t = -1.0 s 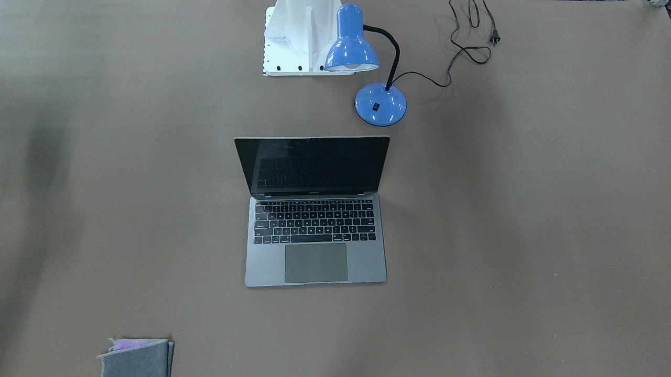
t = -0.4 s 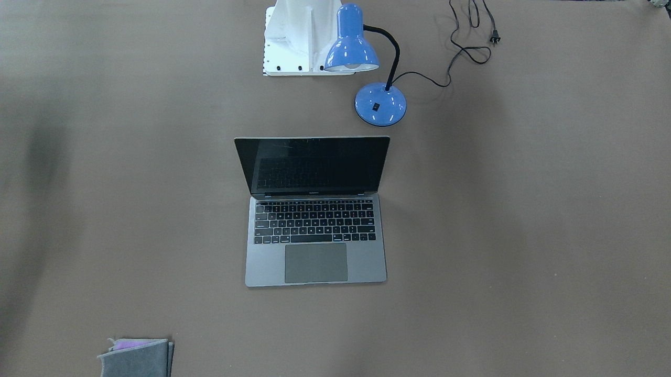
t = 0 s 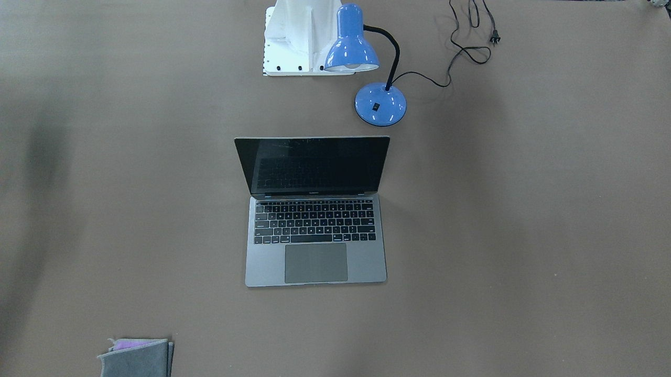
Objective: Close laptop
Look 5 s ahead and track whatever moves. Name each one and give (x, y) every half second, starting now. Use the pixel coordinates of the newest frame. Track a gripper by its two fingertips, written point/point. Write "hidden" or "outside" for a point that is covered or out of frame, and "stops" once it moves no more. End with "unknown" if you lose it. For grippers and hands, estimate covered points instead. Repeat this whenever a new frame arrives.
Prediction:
gray laptop: (313, 209) (313, 209) (313, 209) (313, 209) (313, 209) (313, 209) (313, 209) (313, 209) (313, 209) (314, 212) (315, 223)
robot's left gripper: outside outside outside (627, 97)/(600, 99) (503, 103)/(494, 104) (412, 116)/(412, 116) (386, 122)/(386, 122) (371, 123)/(371, 123) (368, 126)/(368, 126) (373, 139)/(373, 139) (375, 179)/(375, 179)
robot's right gripper: outside outside (2, 198)/outside (81, 159)/(49, 164) (161, 117)/(156, 118) (216, 104)/(216, 104) (232, 106)/(232, 106) (240, 111)/(240, 111) (248, 121)/(248, 121) (253, 144)/(253, 144) (255, 177)/(255, 177)

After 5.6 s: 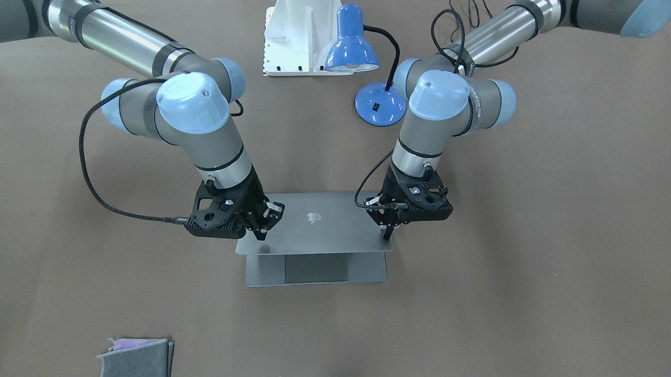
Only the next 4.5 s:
robot's left gripper: (384, 236)/(384, 236) (380, 256)/(380, 256) (378, 262)/(378, 262) (377, 261)/(377, 261) (434, 231)/(434, 231) (559, 168)/(559, 168) (669, 125)/(669, 125) outside outside outside
robot's right gripper: (264, 235)/(264, 235) (268, 261)/(268, 261) (265, 263)/(265, 263) (264, 261)/(264, 261) (175, 238)/(175, 238) (41, 201)/(41, 201) outside outside outside outside

